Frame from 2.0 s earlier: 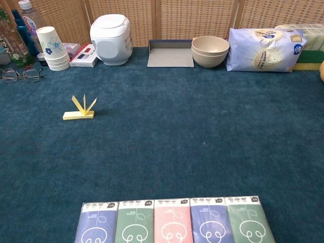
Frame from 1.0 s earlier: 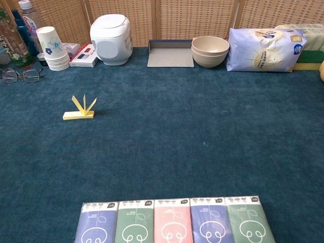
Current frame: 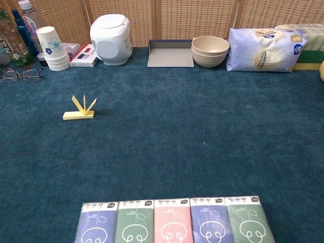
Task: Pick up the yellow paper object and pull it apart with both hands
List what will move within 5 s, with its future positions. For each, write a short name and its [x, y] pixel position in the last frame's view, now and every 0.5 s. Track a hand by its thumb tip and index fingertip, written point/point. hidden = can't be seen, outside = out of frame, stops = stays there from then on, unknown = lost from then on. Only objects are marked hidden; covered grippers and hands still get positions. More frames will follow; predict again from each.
yellow paper strips: [84, 107] [84, 107] [84, 107] [84, 107] [84, 107] [84, 107] [84, 107] [84, 107] [83, 108] [73, 109] [80, 111]
left robot hand: outside [1, 100]/[24, 71] [22, 106]/[37, 88] [38, 110]/[50, 96] [50, 115]/[60, 104] [59, 118]/[68, 108] [65, 118]/[73, 109] [66, 119]/[74, 111] [66, 119]/[71, 111] [63, 121]/[67, 112] [65, 118]/[70, 109]

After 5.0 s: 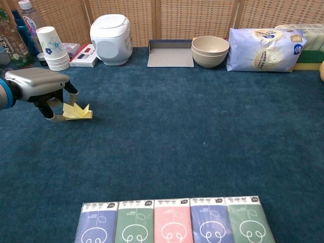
yellow sticky note pad: [77, 114] [72, 90] [82, 78] [92, 75] [101, 75] [111, 75] [120, 80] [127, 85] [129, 88] [129, 89] [130, 92]
yellow paper strips: [80, 111] [71, 86] [80, 72] [88, 68] [97, 69] [109, 70] [118, 74] [125, 79] [128, 82] [128, 85] [129, 87]
left robot hand: [65, 118]/[70, 109] [58, 94]/[64, 83] [68, 80]/[77, 68] [76, 73]/[86, 63] [86, 71]/[95, 63] [96, 71]/[105, 64] [105, 75]/[114, 68] [112, 80]/[121, 72] [114, 83]/[124, 75] [115, 85]/[124, 77] [116, 87]/[125, 79]
right robot hand: outside outside [268, 97]/[261, 27] [248, 92]/[243, 28] [222, 87]/[217, 37] [202, 87]/[194, 55] [181, 87]/[171, 56] [158, 96]/[146, 63] [146, 98]/[134, 69] [144, 92]/[130, 73] [141, 94]/[126, 77]

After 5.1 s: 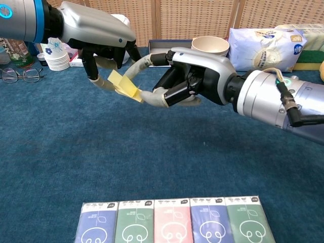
yellow sticky note pad: [130, 92] [132, 95] [133, 95] [133, 96] [132, 97] [133, 98] [133, 100] [131, 101] [127, 103] [119, 112] [120, 119]
yellow paper strips: [130, 88] [131, 90] [133, 91] [134, 94] [136, 97] [137, 99] [137, 100] [136, 100] [136, 99] [147, 100] [158, 115]
left robot hand: [116, 88]/[126, 80] [118, 90]/[127, 82] [119, 90]/[128, 82] [119, 90]/[127, 83] [119, 93]/[127, 86] [119, 94]/[127, 87] [120, 96]/[127, 89] [118, 98]/[125, 92] [114, 101]/[122, 94] [106, 102]/[110, 97] [94, 93]/[95, 89]
right robot hand: [140, 94]/[125, 78] [139, 95]/[125, 80] [136, 97]/[125, 83] [137, 99]/[127, 88] [136, 100]/[129, 94] [135, 100]/[132, 97] [135, 101]/[134, 98] [136, 102]/[135, 98] [139, 101]/[138, 97] [146, 99]/[145, 94] [163, 95]/[158, 83]

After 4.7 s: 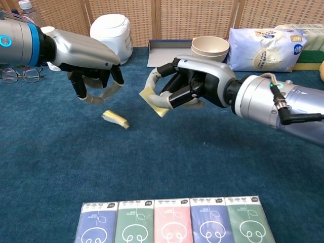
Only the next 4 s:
yellow sticky note pad: [115, 119] [123, 119] [130, 118] stops
yellow paper strips: [154, 101] [161, 125] [167, 143] stops
left robot hand: [102, 102]/[103, 98] [88, 87]/[89, 83] [69, 73]/[70, 69] outside outside outside outside outside outside
right robot hand: [149, 98]/[148, 93] [172, 93]/[165, 77] [197, 87]/[184, 61] [234, 78]/[222, 47] [286, 79]/[275, 45] outside outside outside outside

